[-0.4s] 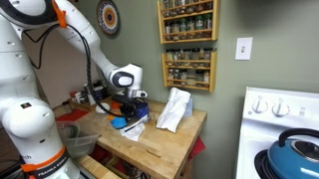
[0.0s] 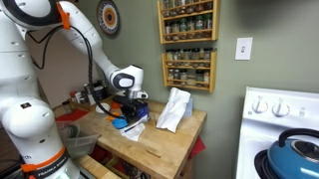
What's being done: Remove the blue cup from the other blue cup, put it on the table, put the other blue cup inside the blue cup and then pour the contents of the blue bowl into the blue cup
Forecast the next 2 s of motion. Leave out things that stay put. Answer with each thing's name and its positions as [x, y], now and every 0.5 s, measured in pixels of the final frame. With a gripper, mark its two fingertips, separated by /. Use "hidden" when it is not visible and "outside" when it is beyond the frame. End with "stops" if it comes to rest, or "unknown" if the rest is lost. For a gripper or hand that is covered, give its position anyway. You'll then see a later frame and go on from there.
gripper: [128, 123]/[128, 123] [130, 123]/[128, 122] [136, 118]/[127, 114] [139, 105]/[127, 103] [139, 99]/[127, 98]

